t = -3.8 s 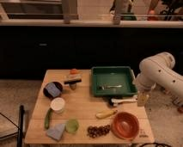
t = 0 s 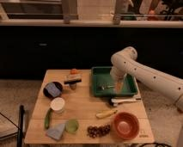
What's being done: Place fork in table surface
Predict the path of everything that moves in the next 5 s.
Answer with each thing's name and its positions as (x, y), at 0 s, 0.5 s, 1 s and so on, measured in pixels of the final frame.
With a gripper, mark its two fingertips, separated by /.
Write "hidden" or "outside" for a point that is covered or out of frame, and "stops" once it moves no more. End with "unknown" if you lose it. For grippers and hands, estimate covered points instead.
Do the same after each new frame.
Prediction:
robot's right gripper: (118, 93)/(113, 76) (114, 94)/(110, 78) (114, 94)/(110, 78) (117, 91)/(113, 75) (118, 89)/(116, 72) (117, 88)/(114, 72) (114, 90)/(111, 74) (112, 91)/(108, 76) (111, 93)/(107, 78) (112, 94)/(108, 79) (111, 93)/(109, 82)

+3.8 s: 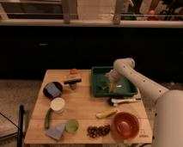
silver fork: (110, 87) (110, 87) (110, 87) (111, 87) (111, 86) (111, 87) (108, 88) (106, 89) (103, 91) (101, 92) (98, 93)
green plastic tray: (114, 82) (114, 82) (113, 80) (113, 79) stops
robot's right gripper: (111, 93)/(107, 78) (111, 94)/(108, 79) (112, 94)/(109, 80) (111, 91)/(109, 85) (111, 87)/(111, 87) (112, 88)/(112, 87) (112, 85)/(112, 84) (110, 81)/(110, 80) (106, 80)/(106, 79) (103, 82)/(103, 80) (98, 86)/(97, 85)

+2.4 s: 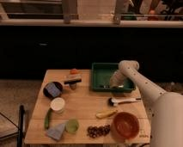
silver fork: (112, 87) (109, 88) (106, 89) (104, 90) (101, 92) (99, 93) (96, 94) (93, 95) (91, 96) (88, 98) (85, 99)
robot's right gripper: (112, 88)/(112, 87) (112, 85)/(112, 84) (111, 82)/(111, 81) (107, 80)/(107, 79) (104, 81)/(104, 79) (99, 86)/(99, 85) (96, 87)/(96, 86) (92, 90)/(92, 89) (90, 93)/(90, 92) (89, 96)/(88, 95) (88, 98)/(88, 97)

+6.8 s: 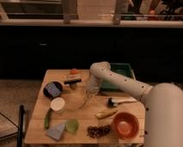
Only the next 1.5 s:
silver fork: (86, 102) (85, 103) (84, 105) (84, 106)
robot's right gripper: (90, 102)/(86, 99) (92, 107)/(79, 97) (92, 108)/(77, 98) (92, 108)/(78, 97)

